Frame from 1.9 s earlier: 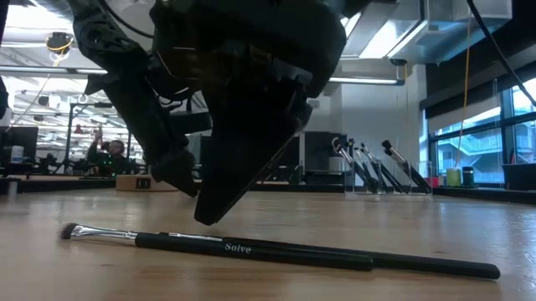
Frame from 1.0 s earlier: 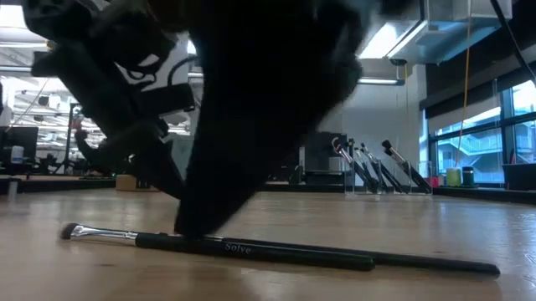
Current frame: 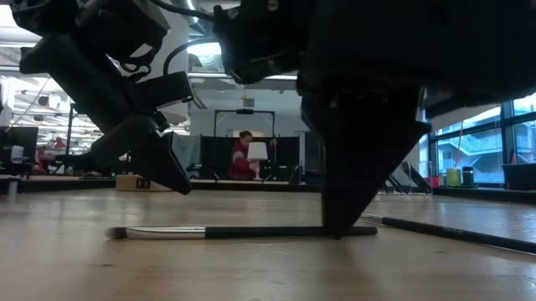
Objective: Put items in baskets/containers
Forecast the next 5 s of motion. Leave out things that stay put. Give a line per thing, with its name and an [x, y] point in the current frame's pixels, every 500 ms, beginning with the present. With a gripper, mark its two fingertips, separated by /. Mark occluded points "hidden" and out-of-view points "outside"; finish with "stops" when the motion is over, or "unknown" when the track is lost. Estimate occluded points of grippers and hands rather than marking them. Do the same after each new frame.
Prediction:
long thin black makeup brush: [454, 233] [447, 236] [429, 235] [429, 235] [432, 237] [437, 228] [406, 155] [396, 118] [374, 124] [373, 140] [377, 156]
robot's left gripper: [189, 187]/[188, 191] [182, 192]/[181, 196] [182, 191]/[181, 195] [182, 192]/[181, 195] [183, 190]/[182, 194] [183, 190]/[182, 194] [182, 191]/[181, 195] [183, 188]/[183, 192] [192, 179]/[194, 184] [188, 195]/[189, 201] [196, 171]/[197, 178]
robot's right gripper: [333, 235]/[330, 227] [392, 193]/[395, 187] [367, 227]/[376, 213] [345, 194]/[357, 191] [358, 250]/[369, 241] [382, 262]/[383, 260] [348, 148]/[349, 148] [373, 100]/[375, 100] [355, 106]/[356, 106] [361, 128]/[362, 128] [345, 129]/[354, 131]

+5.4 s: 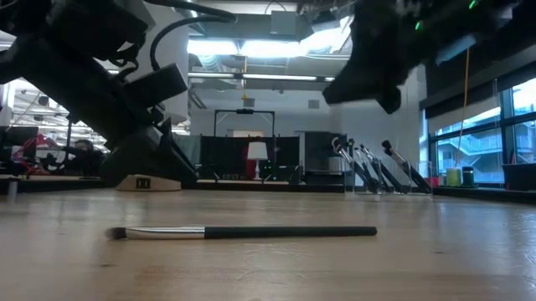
black makeup brush with wide silver ferrule: [241, 232] [241, 232] [249, 232] [282, 230] [315, 225] [342, 214] [348, 212] [350, 212] [356, 212] [356, 211] [347, 207]
robot's left gripper: [194, 173]/[195, 179] [207, 182]/[209, 186] [200, 191]/[200, 196] [200, 192]/[199, 197] [199, 193]/[198, 198] [194, 196]/[193, 202] [205, 188]/[206, 193] [204, 194]/[205, 199] [200, 195]/[199, 202] [202, 185]/[201, 193] [223, 182]/[223, 189]
robot's right gripper: [324, 97]/[327, 103] [241, 134]/[245, 140] [169, 215]/[175, 213] [230, 263]/[230, 261] [303, 172]/[303, 172] [339, 110]/[339, 110] [343, 123]/[342, 125] [344, 187]/[337, 186] [349, 221]/[341, 219] [340, 233]/[339, 232] [344, 215]/[343, 214]

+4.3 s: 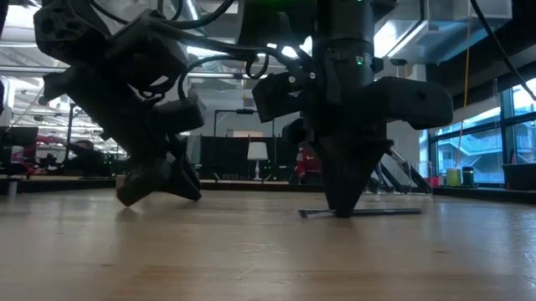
black makeup brush with wide silver ferrule: [359, 212] [351, 209] [342, 205] [340, 204] [340, 204] [342, 205] [343, 205] [339, 205] [335, 204] stops
robot's left gripper: [200, 189]/[199, 197] [213, 183]/[213, 191] [225, 182]/[225, 189] [206, 196]/[205, 202] [205, 196]/[205, 202] [205, 195]/[205, 202] [205, 195]/[205, 201] [205, 195]/[204, 202] [206, 195]/[206, 201] stops
robot's right gripper: [344, 233]/[339, 231] [339, 233]/[339, 232] [321, 141]/[321, 141] [321, 132]/[321, 132] [325, 189]/[324, 189] [333, 212]/[331, 210] [340, 199]/[339, 199] [337, 123]/[337, 123] [320, 151]/[320, 152] [303, 136]/[303, 136] [311, 147]/[309, 147]

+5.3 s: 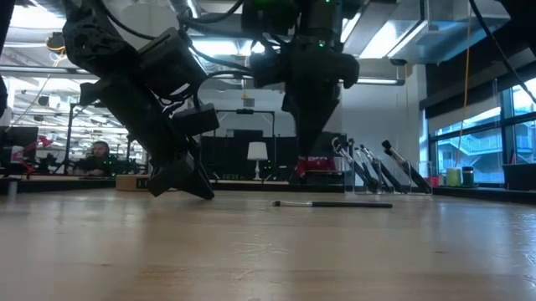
black makeup brush with wide silver ferrule: [332, 204] [332, 204] [333, 205] [333, 205] [335, 200] [338, 205] [343, 209] [346, 209] [350, 210] [354, 210] [342, 206]
robot's left gripper: [207, 195]/[207, 201] [206, 195]/[206, 202] [206, 196]/[205, 202] [206, 196]/[205, 202] [204, 197]/[204, 203] [190, 200]/[189, 207] [159, 192]/[161, 199] [153, 194]/[155, 201] stops
robot's right gripper: [303, 155]/[302, 156] [308, 184]/[305, 183] [314, 205]/[313, 204] [314, 207]/[313, 207] [312, 206]/[312, 206] [306, 183]/[306, 183] [351, 154]/[347, 155] [352, 158]/[347, 159] [347, 215]/[338, 212] [352, 258]/[348, 257] [336, 240]/[335, 239]

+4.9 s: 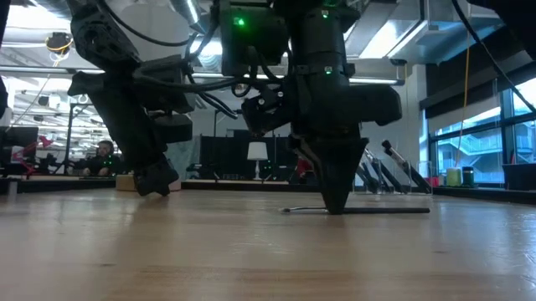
black makeup brush with wide silver ferrule: [355, 211] [289, 189] [337, 115] [360, 132] [377, 146] [378, 169] stops
robot's left gripper: [155, 194]/[157, 200] [153, 194]/[155, 201] [145, 193]/[147, 200] [150, 191]/[152, 198] [150, 191]/[152, 198] [150, 191]/[152, 198] [150, 191]/[152, 198] [168, 163]/[167, 169] outside outside outside
robot's right gripper: [348, 254]/[346, 253] [267, 187]/[267, 187] [317, 113]/[318, 113] [350, 119]/[351, 118] [365, 137]/[366, 136] [365, 141]/[371, 138] [334, 127]/[340, 130] [315, 98]/[320, 105] [308, 111]/[314, 115] [276, 130]/[281, 136] [277, 127]/[282, 134]

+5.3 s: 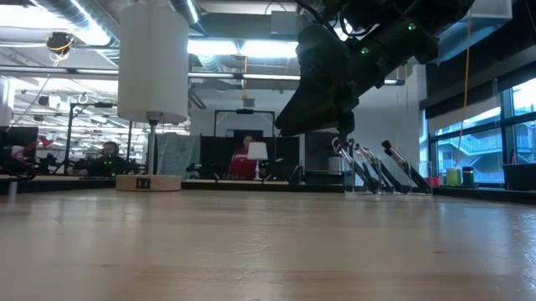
small-tipped black makeup brush: hidden hidden [155, 152] [264, 137] [287, 141] [227, 192] [207, 196] [194, 193] [185, 190] stops
robot's left gripper: outside outside [132, 132]/[131, 132] [207, 111]/[207, 112] [244, 112]/[243, 113] [249, 113]/[249, 114] [153, 118]/[153, 118] [146, 145]/[150, 148] [191, 158]/[199, 160] [204, 167]/[212, 171] [199, 176]/[205, 180]
robot's right gripper: [277, 127]/[282, 134] [277, 125]/[282, 133] [270, 88]/[270, 110] [274, 83]/[272, 109] [281, 91]/[278, 116] [278, 132]/[278, 143] [254, 121]/[258, 126] [253, 112]/[256, 121] [260, 114]/[261, 124] [276, 131]/[276, 139] [283, 138]/[282, 145]

